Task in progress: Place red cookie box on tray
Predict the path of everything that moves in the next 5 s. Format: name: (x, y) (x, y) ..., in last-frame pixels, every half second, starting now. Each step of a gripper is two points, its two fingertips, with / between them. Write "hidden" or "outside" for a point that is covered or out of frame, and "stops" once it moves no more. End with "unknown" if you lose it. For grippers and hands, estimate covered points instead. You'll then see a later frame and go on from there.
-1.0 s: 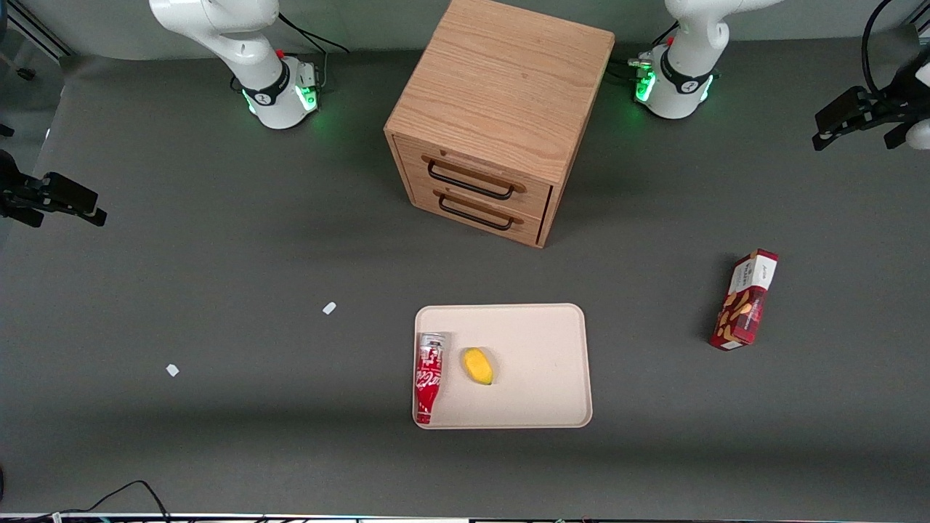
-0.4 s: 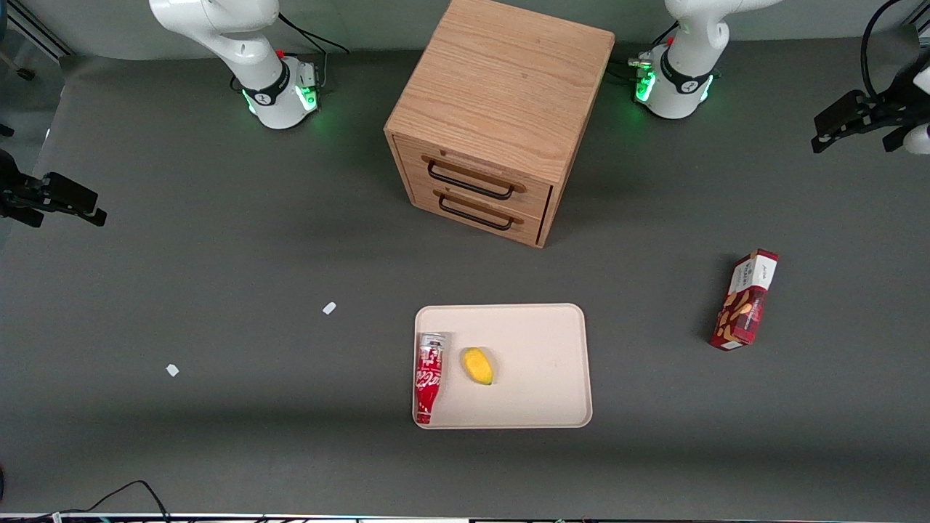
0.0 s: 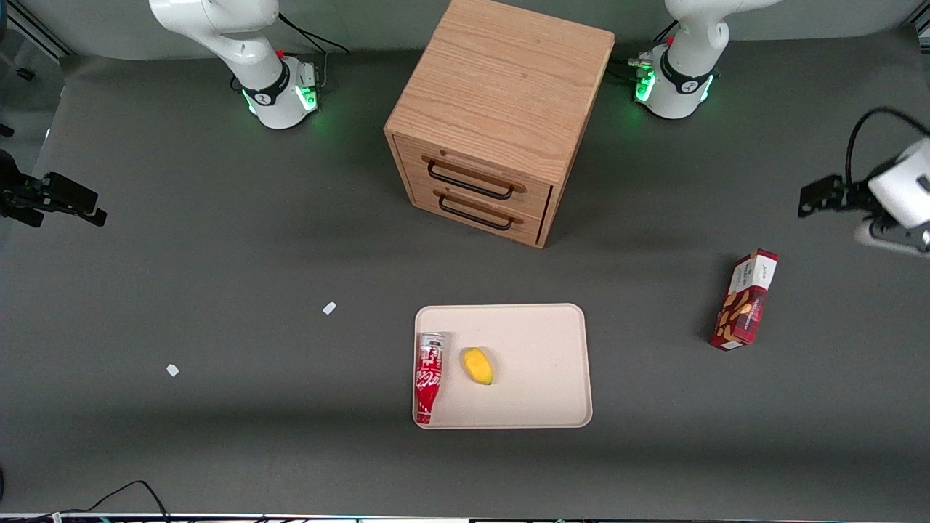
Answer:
red cookie box: (744, 299) (744, 299) (744, 299) (744, 299) (747, 300) (766, 299) (766, 292) (686, 307) (608, 324) (578, 347) (573, 353)
gripper: (802, 212)/(861, 223) (762, 281)/(811, 294) (733, 296)/(776, 311) (725, 294)/(764, 309) (739, 300)/(749, 304) (759, 302)/(765, 305) (791, 282)/(798, 284) (711, 288)/(719, 288) (600, 329)/(606, 329) (577, 350)/(583, 350) (568, 354)/(573, 354)

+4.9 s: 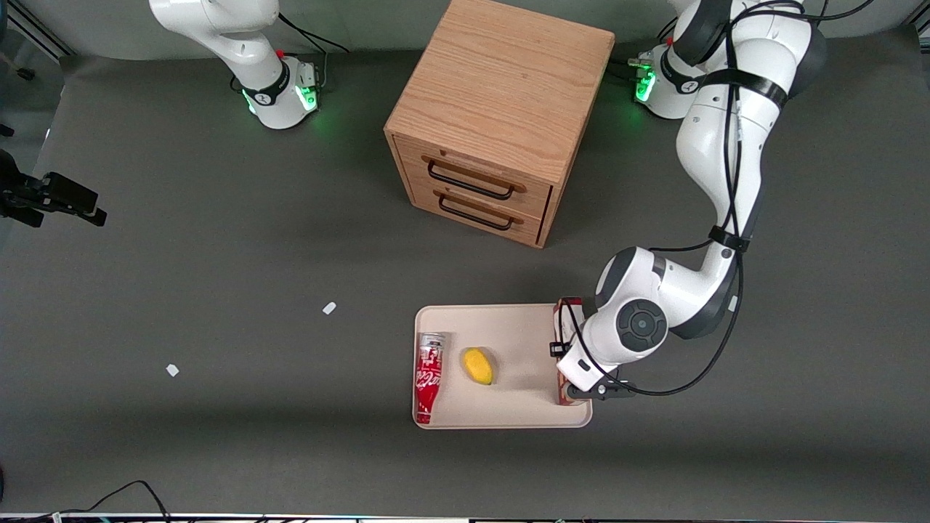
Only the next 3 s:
gripper: (568, 354)/(574, 354) (557, 358)/(588, 357) (553, 359)/(595, 358) (580, 363)/(627, 359) (713, 290)/(770, 284) (786, 216)/(847, 215) (813, 170)/(880, 170)

